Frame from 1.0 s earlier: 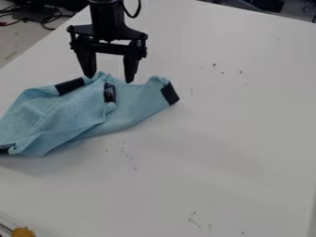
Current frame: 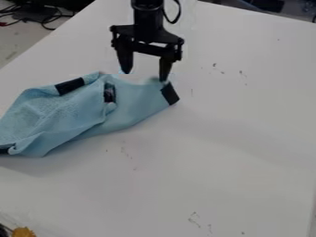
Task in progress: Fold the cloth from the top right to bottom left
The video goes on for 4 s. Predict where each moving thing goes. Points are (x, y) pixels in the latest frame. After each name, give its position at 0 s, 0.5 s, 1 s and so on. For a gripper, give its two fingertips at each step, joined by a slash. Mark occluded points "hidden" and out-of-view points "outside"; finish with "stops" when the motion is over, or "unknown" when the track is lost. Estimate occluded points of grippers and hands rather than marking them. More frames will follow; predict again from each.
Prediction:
light blue cloth: (78, 112) (78, 112) (78, 112) (77, 113) (77, 113) (77, 113) (77, 113) (76, 113) (71, 112)
black robot gripper: (127, 74)/(162, 82) (160, 74)/(194, 82) (182, 81)/(215, 90) (161, 95)/(192, 102) (150, 92)/(182, 100) (144, 97)/(172, 103) (147, 105)/(163, 109) (149, 96)/(152, 97) (124, 71)/(127, 72)

